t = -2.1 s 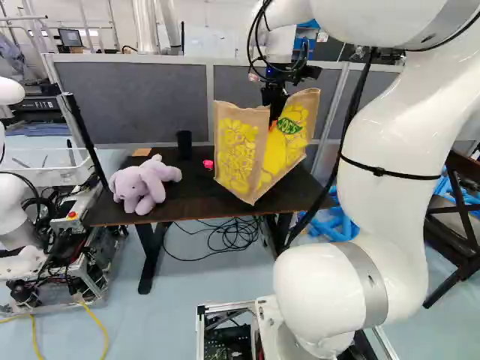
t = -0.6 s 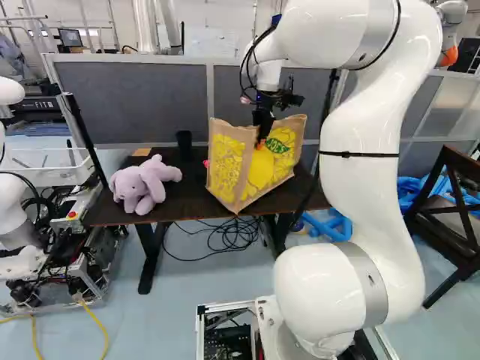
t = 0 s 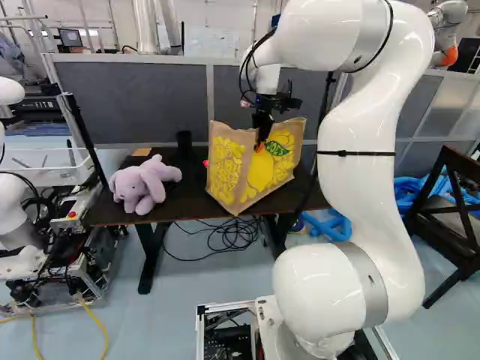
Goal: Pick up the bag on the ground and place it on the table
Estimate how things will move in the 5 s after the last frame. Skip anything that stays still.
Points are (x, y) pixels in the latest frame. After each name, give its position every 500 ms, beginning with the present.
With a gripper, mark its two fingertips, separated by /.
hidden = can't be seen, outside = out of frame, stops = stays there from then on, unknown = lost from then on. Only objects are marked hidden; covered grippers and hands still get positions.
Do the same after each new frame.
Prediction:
burlap tote bag with yellow lemon print: (252, 164) (250, 168) (250, 169) (250, 169) (250, 169) (250, 169) (250, 169) (249, 169) (247, 155) (245, 147) (244, 139)
robot's right gripper: (258, 153)/(258, 153) (254, 151)/(262, 155) (250, 144)/(268, 154) (251, 140)/(271, 150) (255, 134)/(277, 144) (256, 127)/(280, 136) (258, 119)/(283, 128) stops

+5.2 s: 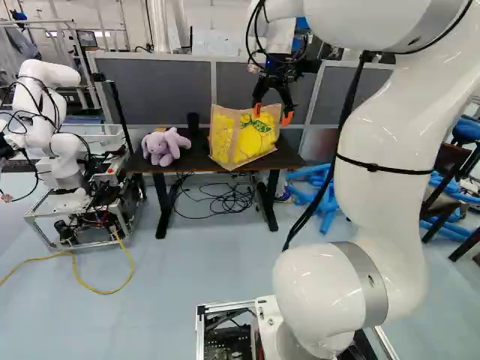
robot's right gripper: (258, 119)/(283, 128) (258, 119)/(283, 128) (257, 120)/(282, 130) (255, 123)/(281, 135) (253, 127)/(278, 141) (250, 132)/(276, 147) (248, 138)/(275, 153) (246, 144)/(275, 156) (246, 150)/(276, 158) (246, 154)/(277, 159) (247, 158)/(279, 160)

